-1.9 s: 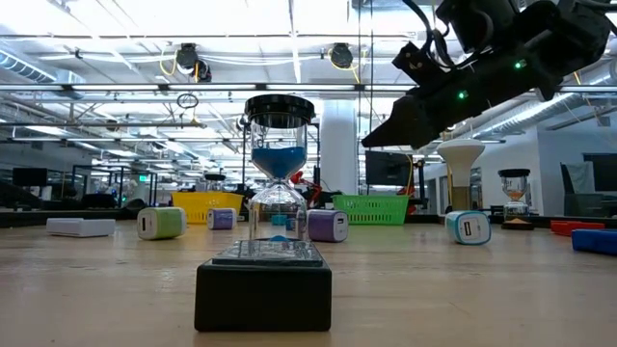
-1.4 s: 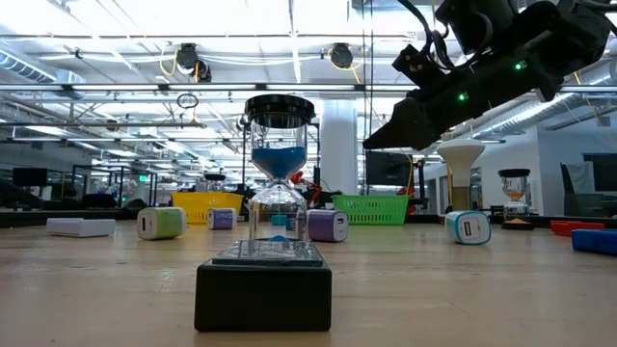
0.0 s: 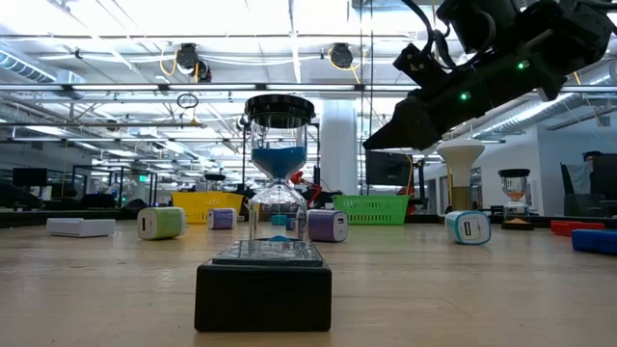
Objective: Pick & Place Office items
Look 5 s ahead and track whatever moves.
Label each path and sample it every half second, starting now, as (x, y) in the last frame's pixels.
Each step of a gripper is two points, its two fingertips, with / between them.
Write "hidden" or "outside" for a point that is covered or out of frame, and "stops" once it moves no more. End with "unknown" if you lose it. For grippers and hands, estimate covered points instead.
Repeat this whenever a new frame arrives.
pink USB charger: hidden hidden hidden (189, 67) (272, 84) (274, 171) (274, 213) (272, 219) (270, 220) stops
green USB charger: (161, 223) (161, 223) (161, 223) (161, 223) (161, 223) (161, 223) (161, 223) (146, 223) (120, 223) (94, 223) (84, 224)
robot's left gripper: outside outside outside (194, 71)/(190, 59) (275, 88)/(272, 78) (279, 161)/(278, 158) (274, 216)/(273, 217) (265, 233)/(263, 235) (256, 203)/(250, 202) (274, 205)/(260, 209) (273, 221)/(265, 224)
robot's right gripper: (365, 146)/(365, 146) (364, 145)/(364, 145) (364, 145)/(364, 145) (344, 111)/(344, 113) (319, 50)/(314, 72) (316, 67)/(312, 90) (314, 70)/(310, 92) (314, 72)/(311, 94) (315, 75)/(311, 96) (316, 80)/(312, 100) (317, 84)/(313, 103)

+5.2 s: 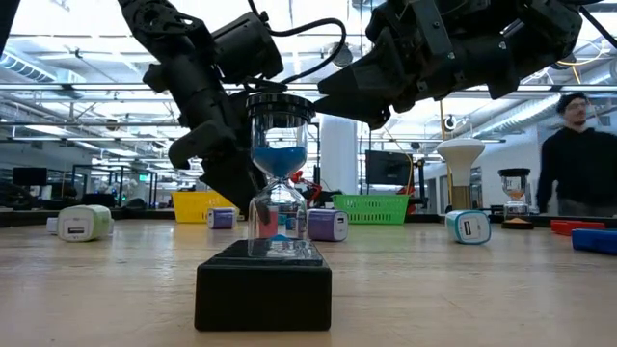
pink USB charger: (267, 222) (191, 154) (6, 67) hidden hidden hidden hidden hidden hidden hidden hidden
robot's left gripper: (273, 221)/(265, 223) (222, 155)/(212, 150) outside outside outside outside outside (80, 103)/(73, 100) (214, 95)/(214, 95) (224, 115)/(224, 115) (225, 114)/(226, 113)
robot's right gripper: (317, 87)/(314, 105) (323, 118)/(323, 118) (331, 132)/(331, 132) (333, 131)/(333, 131) (333, 131)/(333, 131) (333, 131)/(333, 131) (333, 131)/(333, 131) (331, 127)/(331, 127) (330, 137)/(330, 137) (333, 166)/(335, 167) (337, 155)/(338, 155)

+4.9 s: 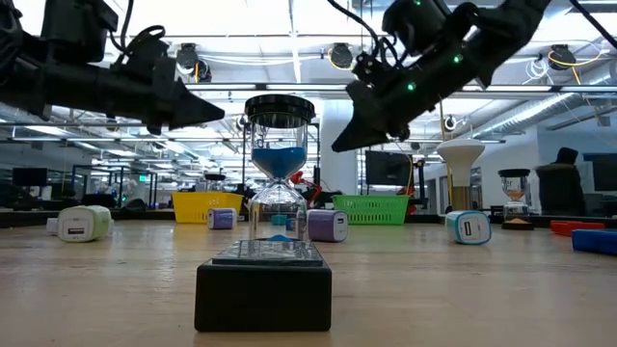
small blue flash drive: (296, 224) (296, 224) (296, 224) (296, 224) (311, 207) (338, 178) (353, 168) hidden hidden hidden hidden
robot's right gripper: (334, 150)/(335, 150) (332, 145)/(336, 147) (323, 176)/(337, 181) (312, 230)/(327, 228) (316, 226)/(325, 224) (350, 153)/(359, 155) (357, 169)/(362, 170) (357, 197)/(358, 195) (361, 203)/(361, 200) stops

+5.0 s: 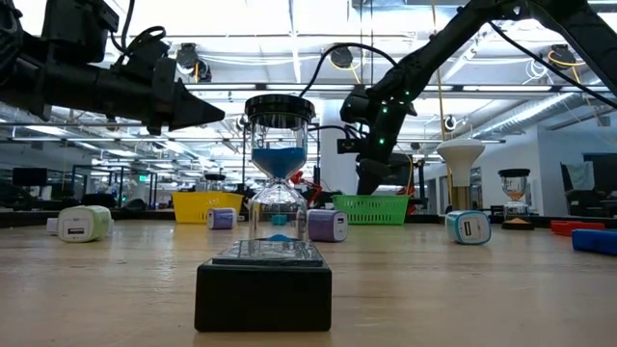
robot's left gripper: (225, 115)/(226, 113) (225, 115)/(226, 113) (225, 115)/(226, 113) (225, 115)/(226, 113) (225, 110)/(226, 108) (240, 96)/(240, 94) (231, 146)/(232, 145) (214, 168)/(216, 167) (202, 178)/(210, 177) (212, 195)/(224, 195) (215, 212)/(227, 214)
robot's right gripper: (357, 204)/(358, 200) (355, 194)/(356, 189) (359, 142)/(360, 142) (360, 130)/(360, 130) (367, 124)/(367, 124) (361, 108)/(361, 108) (359, 102)/(359, 102) stops

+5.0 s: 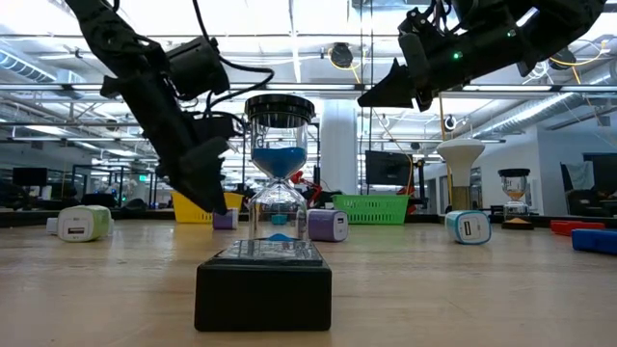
purple USB charger: (226, 219) (234, 219) (247, 219) (247, 219) (251, 219) (255, 200) (260, 177) (265, 153) (258, 139) (261, 136) (264, 134)
robot's left gripper: (215, 212)/(227, 214) (223, 228)/(230, 233) (231, 223)/(234, 225) (232, 220)/(245, 220) (236, 226)/(252, 228) (242, 224)/(251, 226) (260, 211)/(266, 214) (262, 164)/(255, 153) (260, 143)/(248, 130) (267, 134)/(258, 122) (268, 130)/(258, 117)
robot's right gripper: (358, 102)/(359, 102) (359, 102)/(359, 102) (358, 102)/(359, 102) (359, 102)/(359, 102) (358, 102)/(359, 102) (359, 103)/(359, 103) (357, 118)/(358, 119) (314, 124)/(313, 116) (272, 118)/(268, 103) (298, 103)/(295, 89) (285, 100)/(278, 88)

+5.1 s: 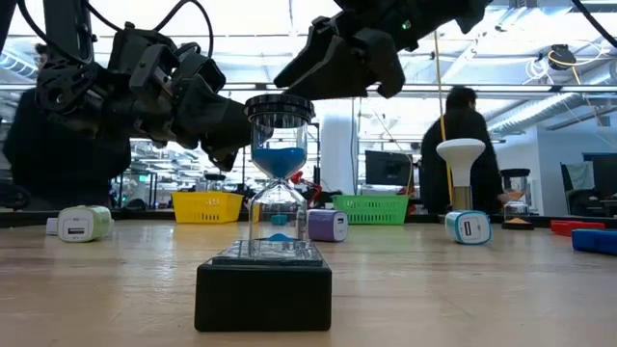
purple USB charger: (264, 133) (264, 133) (264, 133) (271, 130) (281, 146) (280, 182) (273, 213) (271, 219) stops
robot's left gripper: (268, 130)/(258, 117) (268, 129)/(258, 116) (268, 132)/(258, 118) (254, 145)/(244, 128) (212, 162)/(211, 155) (212, 160)/(212, 156) (211, 161)/(211, 157) (211, 161)/(211, 157) (210, 164)/(210, 160) (211, 164)/(210, 159) (240, 170)/(242, 165)
robot's right gripper: (281, 96)/(276, 84) (266, 127)/(262, 110) (258, 119)/(256, 108) (266, 128)/(266, 119) (279, 141)/(285, 139) (270, 211)/(275, 207) (269, 217)/(274, 214) (269, 223)/(275, 220) (253, 196)/(262, 192) (297, 137)/(299, 137) (354, 136)/(354, 136)

